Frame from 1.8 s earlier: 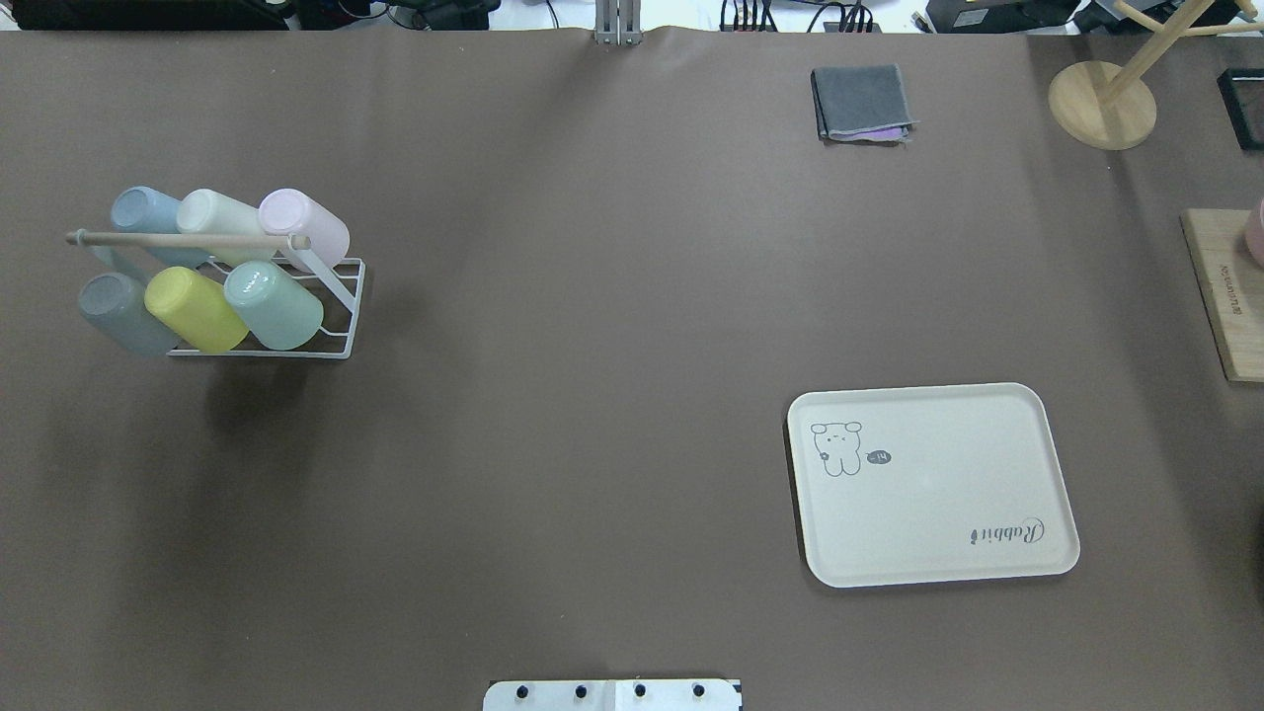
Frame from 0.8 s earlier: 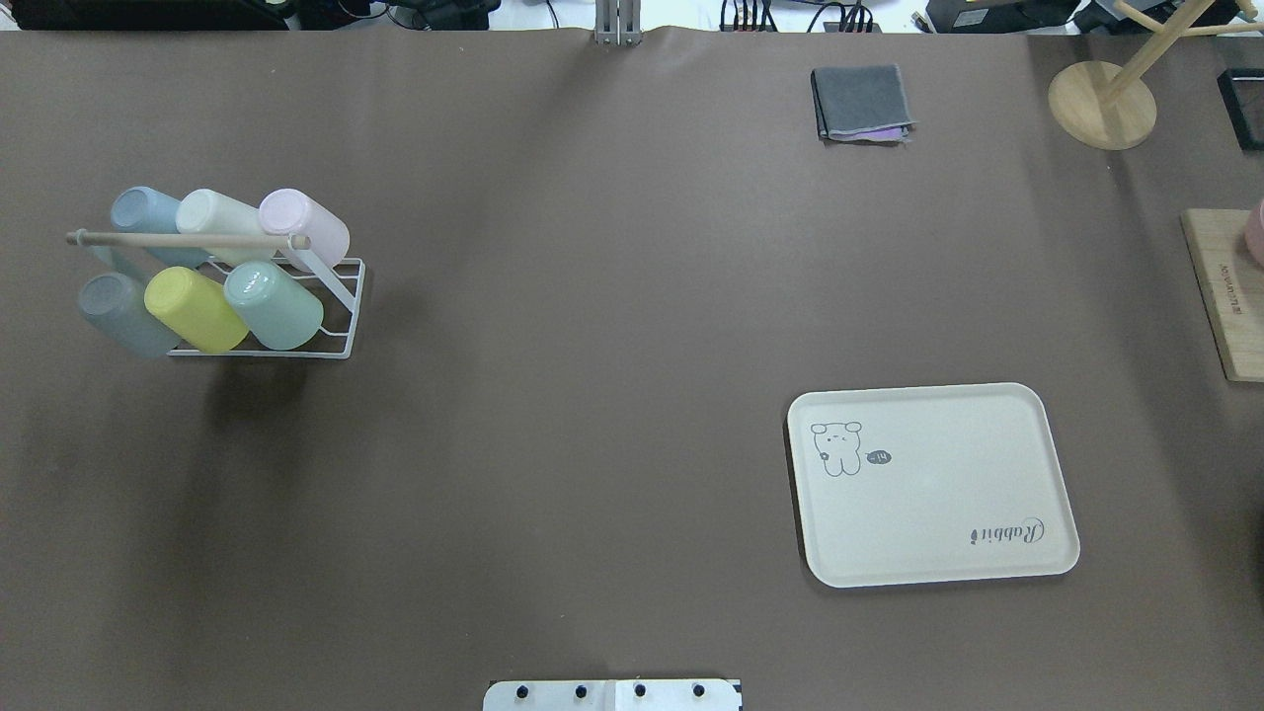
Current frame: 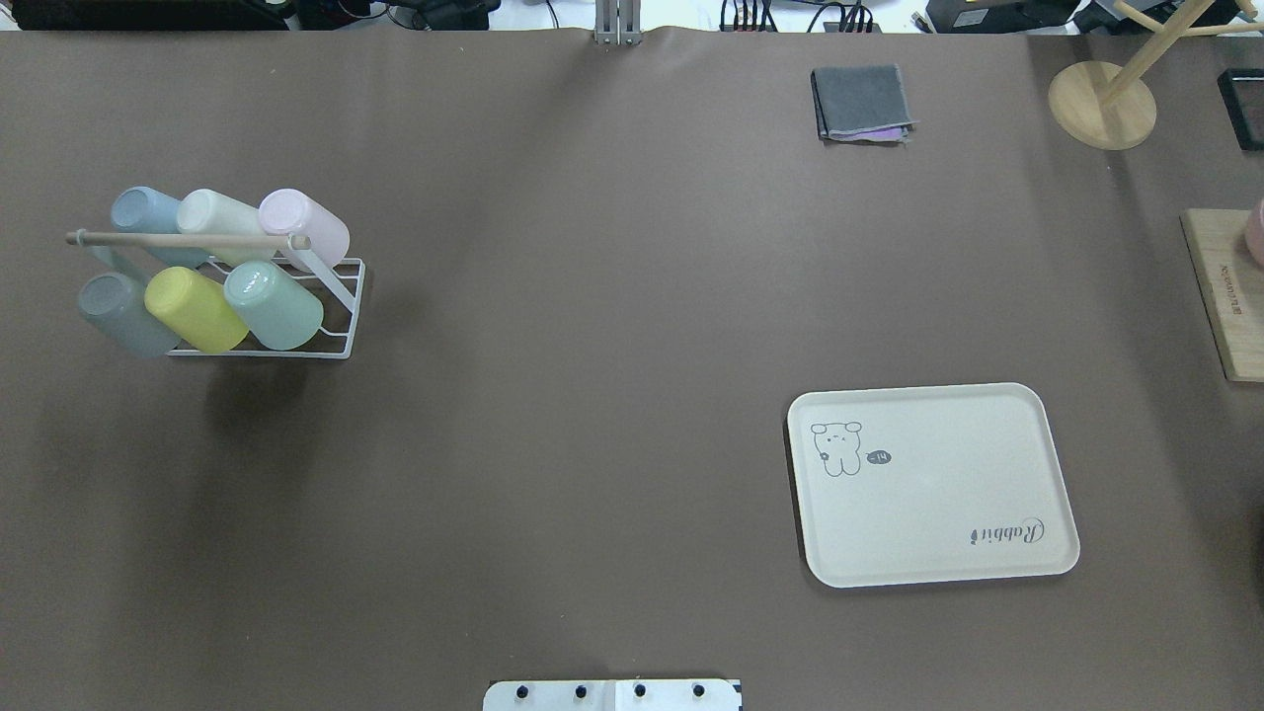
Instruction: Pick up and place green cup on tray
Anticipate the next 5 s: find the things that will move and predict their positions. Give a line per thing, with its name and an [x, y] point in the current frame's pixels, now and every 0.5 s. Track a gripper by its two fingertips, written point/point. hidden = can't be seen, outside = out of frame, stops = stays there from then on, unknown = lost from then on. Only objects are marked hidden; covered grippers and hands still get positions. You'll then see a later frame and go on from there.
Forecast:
robot's left gripper: outside outside outside/[28, 250] [110, 215]/[176, 280] [255, 252]/[270, 344] [291, 281]/[270, 369] [325, 297]/[291, 377] [339, 285]/[295, 357] [342, 285]/[293, 349] [335, 284]/[287, 341] [311, 280]/[265, 339]
robot's right gripper: outside outside outside [1115, 367]/[1188, 383] [1010, 446]/[1072, 456] [1022, 509]/[1086, 518] [1048, 514]/[1114, 521] [1049, 474]/[1111, 478] [1032, 465]/[1080, 467] [1034, 468]/[1066, 469] [1038, 470]/[1062, 471]

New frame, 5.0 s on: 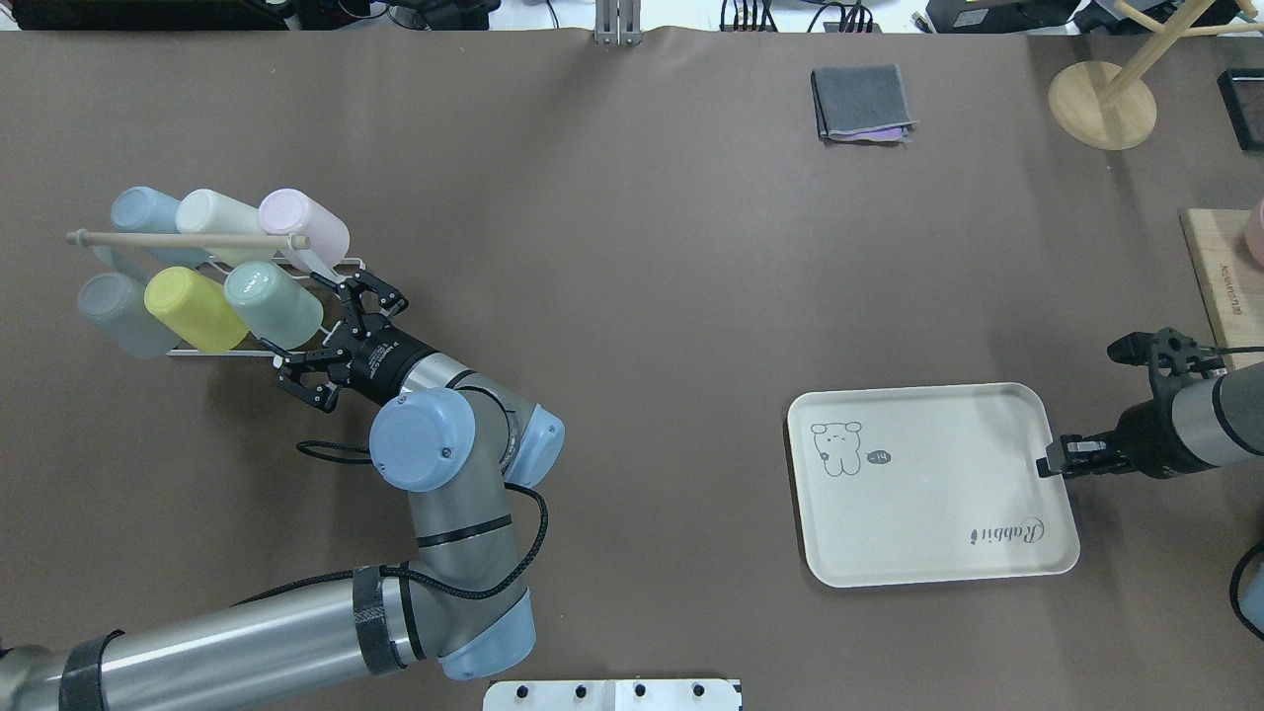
green cup: [273, 304] [273, 304] [273, 304] [273, 304] [273, 304] [271, 294] [269, 288] [264, 285] [257, 283] [245, 280] [234, 277]
white rabbit tray: [932, 484] [932, 484] [938, 457] [946, 406] [940, 331] [875, 248] [802, 220] [746, 229] [700, 248] [658, 237] [618, 216]
robot's left gripper: [313, 280]/[267, 338] [306, 276]/[257, 337] [303, 273]/[252, 333] [298, 272]/[248, 332] [289, 269]/[239, 329] [281, 250]/[230, 309] [272, 244]/[224, 301] [257, 247]/[216, 298] [248, 245]/[210, 291] [228, 225]/[188, 276] [219, 233]/[184, 293]
robot's right gripper: [1037, 470]/[1062, 471] [1044, 470]/[1063, 471] [1054, 468]/[1056, 468] [1080, 409]/[1082, 409] [1069, 342]/[1071, 343] [1002, 261]/[1004, 261] [917, 217]/[919, 218] [861, 226]/[864, 227] [811, 237]/[813, 237] [782, 216]/[785, 216] [739, 212]/[742, 212]

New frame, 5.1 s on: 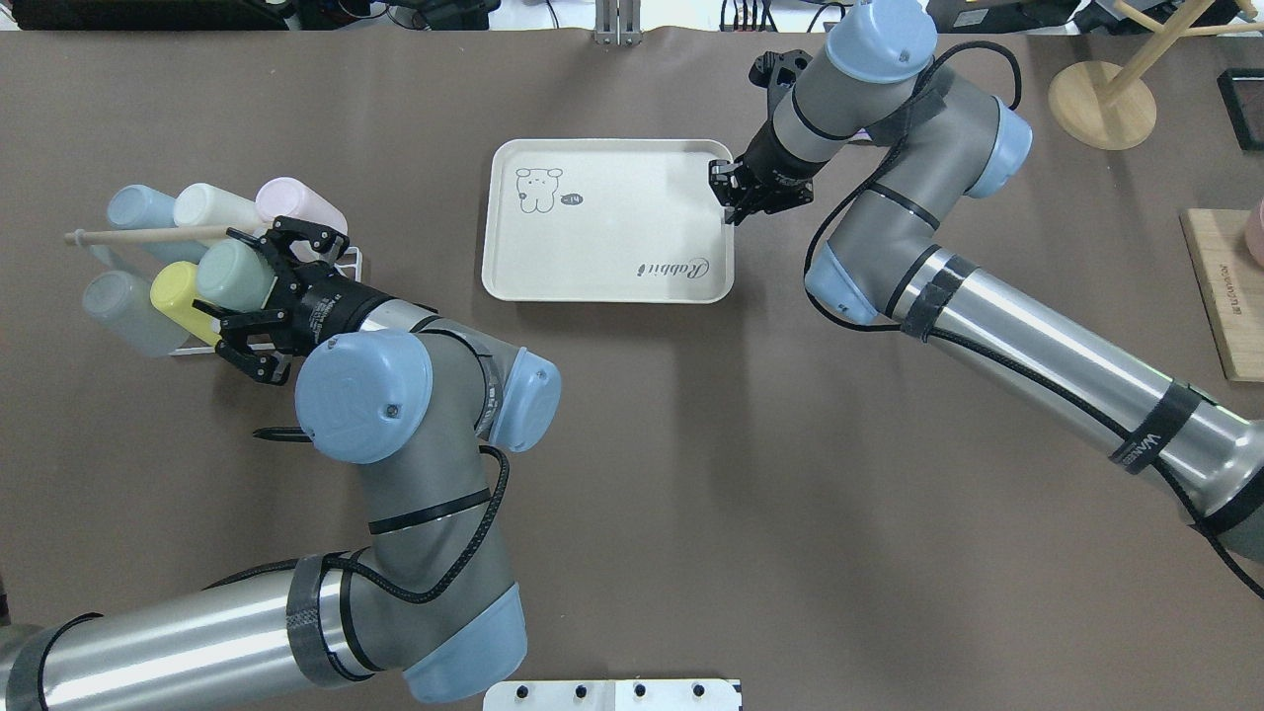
green cup: [247, 280] [362, 307] [466, 317] [547, 298] [602, 272] [620, 236] [604, 212] [590, 192] stops
white rabbit tray: [608, 221] [608, 235] [608, 245] stops
robot's left gripper: [230, 237]/[199, 298] [314, 271]/[317, 336] [423, 331]/[460, 377] [509, 329]/[561, 354] [593, 277]/[647, 293] [608, 249]/[660, 259] [579, 221]/[629, 225] [569, 203]/[617, 206] stops
robot's right gripper: [731, 219]/[734, 219] [725, 238]/[727, 239] [718, 242]/[742, 247] [725, 214]/[788, 228] [838, 184]/[909, 199] [988, 169]/[1076, 157] [1149, 173]/[1254, 144] outside outside outside outside

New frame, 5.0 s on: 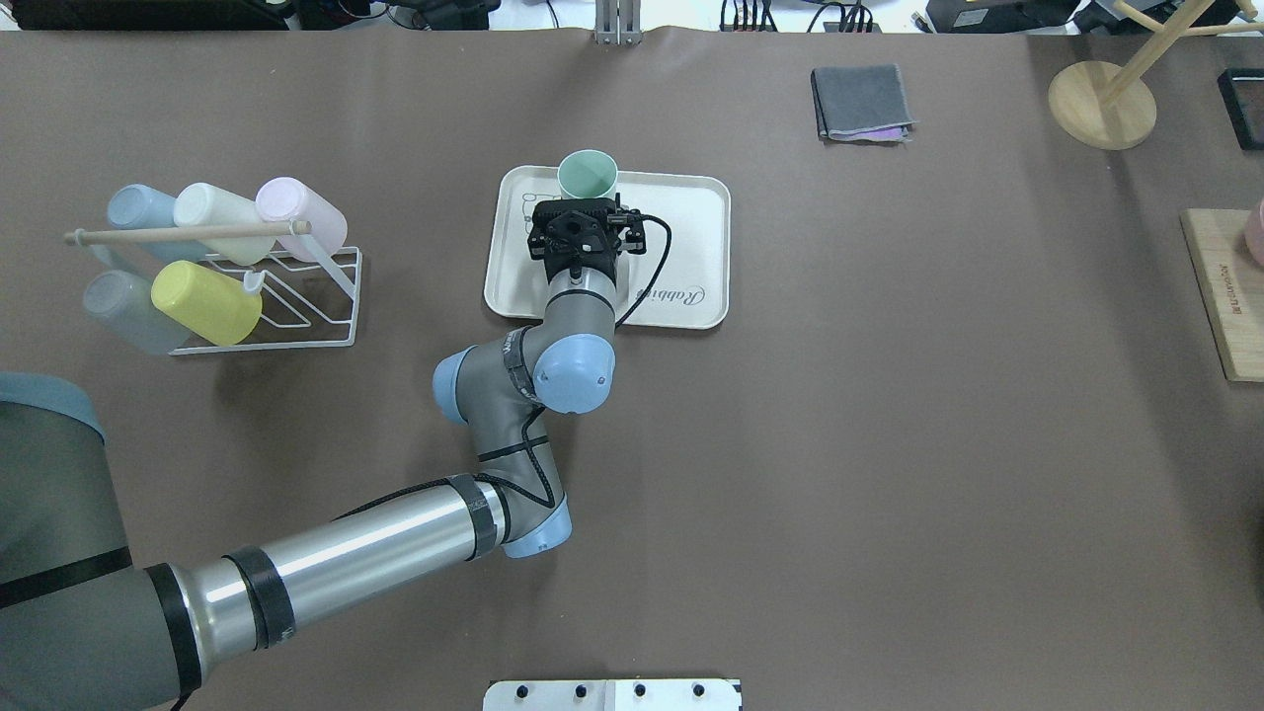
green cup: [589, 190] [590, 197] [591, 205] [591, 209] stops
robot's left gripper: [569, 201]/[615, 199] [570, 206]/[617, 204] [568, 212]/[622, 210] [566, 212]/[631, 210] [563, 205]/[629, 210] [568, 207]/[636, 218] [550, 213]/[618, 230] [539, 197]/[609, 221] [519, 160]/[590, 192] [464, 123]/[536, 157] [253, 95]/[324, 117]

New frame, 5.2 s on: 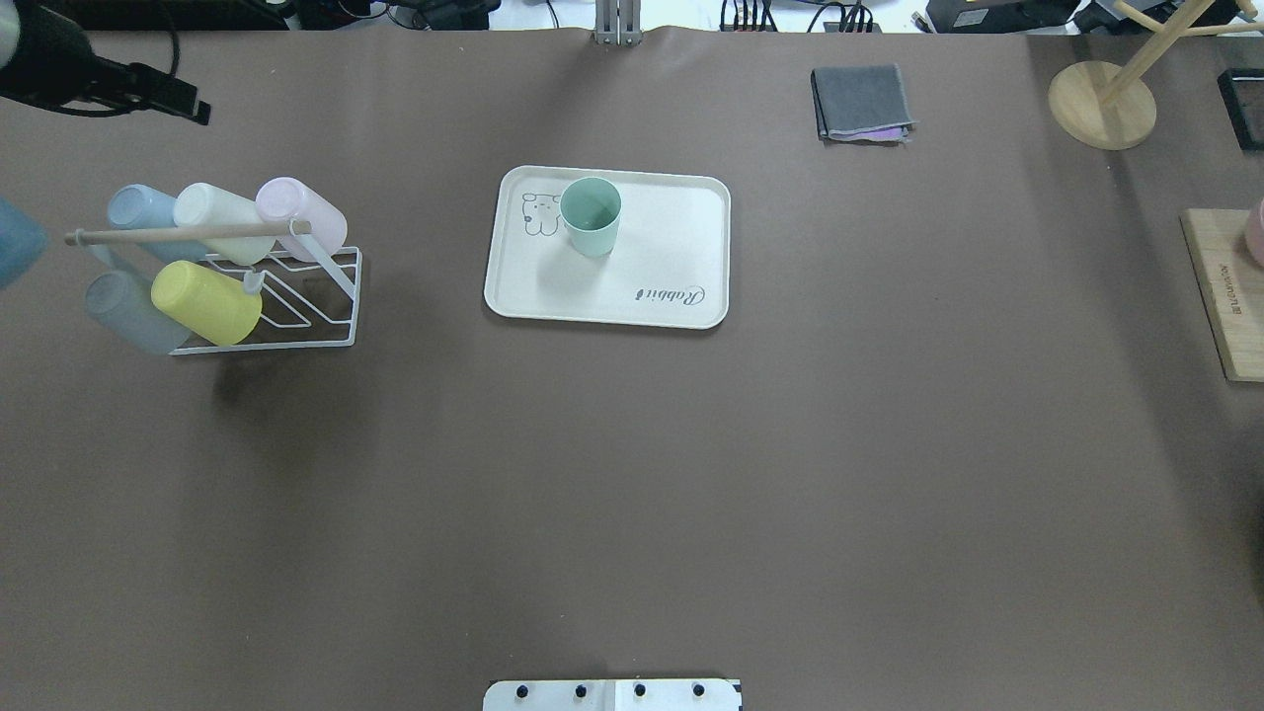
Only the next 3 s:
robot's left gripper: [130, 105]/[203, 118] outside outside outside outside outside outside

